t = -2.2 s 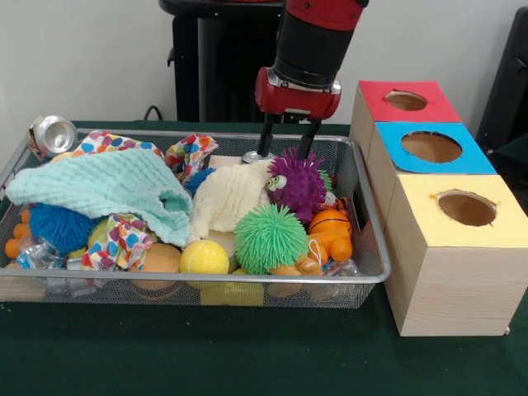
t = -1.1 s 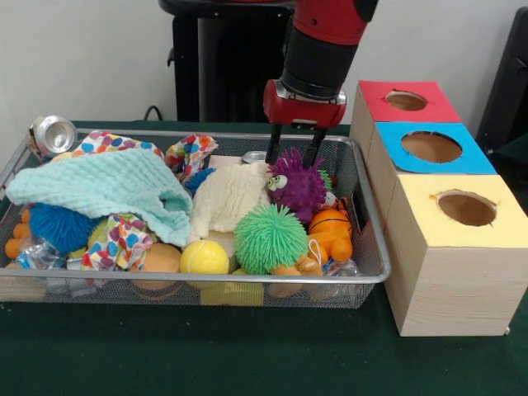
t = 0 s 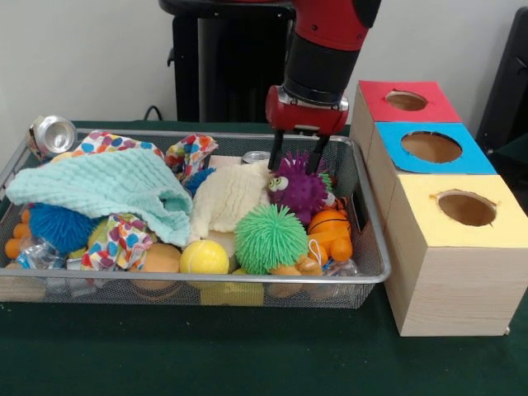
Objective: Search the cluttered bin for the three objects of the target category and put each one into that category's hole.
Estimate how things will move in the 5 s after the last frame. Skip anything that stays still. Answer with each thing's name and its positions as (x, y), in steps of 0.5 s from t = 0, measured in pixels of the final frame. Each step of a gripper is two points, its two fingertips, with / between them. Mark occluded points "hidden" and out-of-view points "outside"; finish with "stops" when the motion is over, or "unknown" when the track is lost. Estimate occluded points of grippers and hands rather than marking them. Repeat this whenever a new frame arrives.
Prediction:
gripper: (302, 172)/(275, 170) (334, 157)/(307, 155) (348, 163)/(321, 161) (348, 180)/(320, 178) (350, 189)/(323, 188) (362, 205)/(333, 203) (371, 213)/(342, 212) (365, 224)/(336, 223) (365, 238)/(335, 236) (368, 249)/(337, 247) (373, 268)/(340, 266)

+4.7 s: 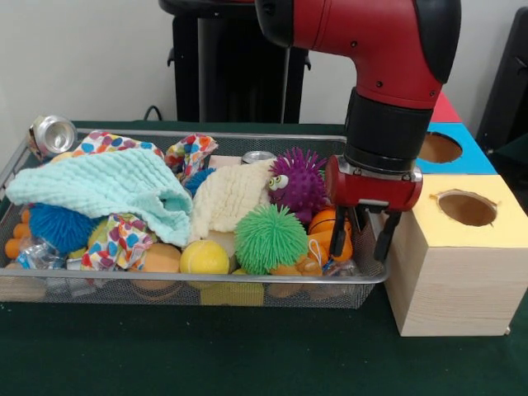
gripper: (369, 256)/(338, 254) (373, 270)/(340, 267) (373, 269)/(340, 267) (373, 268)/(340, 266) (372, 265)/(339, 263) (368, 264)/(335, 262) (356, 259)/(325, 258) (351, 258)/(321, 256) (348, 266)/(319, 263) (346, 270)/(317, 267) (344, 273)/(317, 270)

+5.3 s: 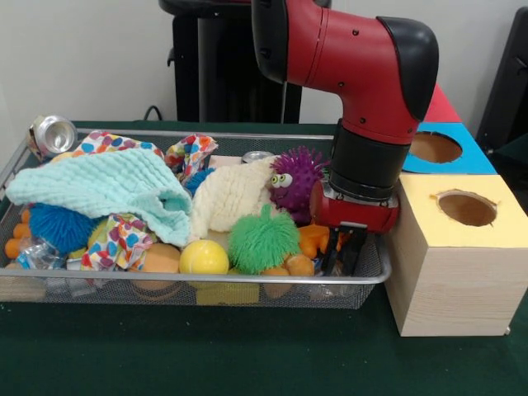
orange plastic toy: (320, 239) (320, 239) (320, 239) (320, 238) (318, 236) (318, 235) (318, 232) (315, 224) stops
gripper: (340, 273)/(326, 272) (337, 273)/(330, 272) (337, 272)/(330, 272) (337, 271)/(330, 271) (336, 268)/(330, 267) (335, 267)/(330, 267) (335, 261)/(332, 261) (334, 239)/(334, 239) (339, 227)/(339, 227) (337, 235)/(337, 235) (332, 241)/(332, 241)

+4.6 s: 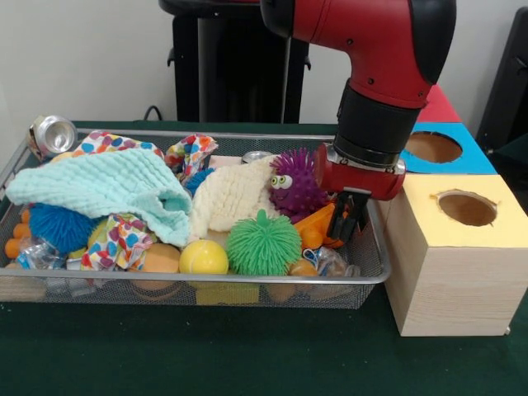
orange plastic toy: (316, 228) (315, 229) (315, 229) (314, 230) (313, 230) (316, 232) (318, 233) (318, 232) (317, 232) (317, 241) (315, 245)
gripper: (335, 237)/(335, 237) (331, 242)/(331, 242) (334, 242)/(328, 241) (345, 244)/(316, 240) (346, 245)/(318, 242) (348, 250)/(321, 251) (349, 251)/(324, 254) (350, 238)/(326, 242) (348, 245)/(324, 250) (341, 267)/(319, 272) (337, 274)/(315, 280)

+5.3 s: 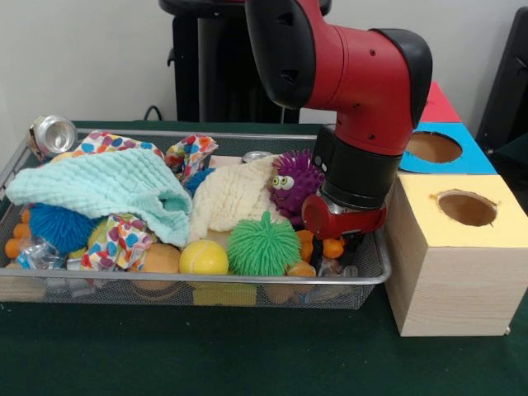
crushed clear plastic bottle: (328, 280) (326, 280) (326, 278) (328, 266) (332, 247) (343, 224) (352, 200) (363, 176) (373, 151) (378, 145) (397, 144)
orange plastic toy: (315, 245) (316, 243) (316, 241) (314, 229) (310, 215) (303, 209) (305, 210) (326, 230) stops
gripper: (337, 275)/(315, 280) (333, 274)/(319, 277) (332, 273)/(318, 276) (334, 256)/(322, 258) (343, 232)/(330, 234) (353, 211)/(341, 213) (362, 185)/(349, 186) (378, 163)/(364, 163) (389, 138)/(375, 137) (391, 130)/(376, 130) (405, 134)/(391, 134)

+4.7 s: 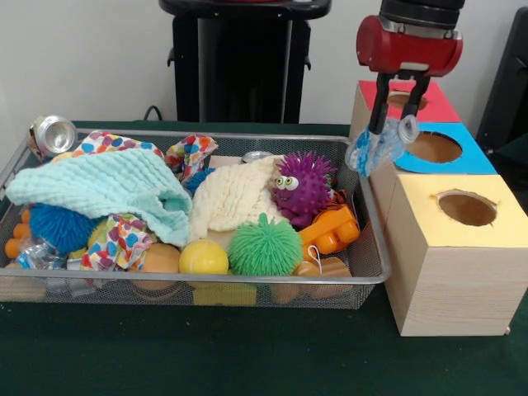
crushed clear plastic bottle: (380, 145) (408, 143) (425, 138) (414, 140) (402, 149) (409, 153) (426, 142) (437, 133) (437, 130) (434, 125) (439, 120)
gripper: (394, 133)/(379, 132) (418, 130)/(405, 130) (434, 124)/(422, 124) (424, 125)/(412, 125) (410, 138)/(398, 137) (417, 143)/(406, 143) (439, 131)/(428, 130) (448, 118)/(437, 118) (446, 117)/(435, 117) (444, 111)/(433, 110) (449, 106)/(438, 106)

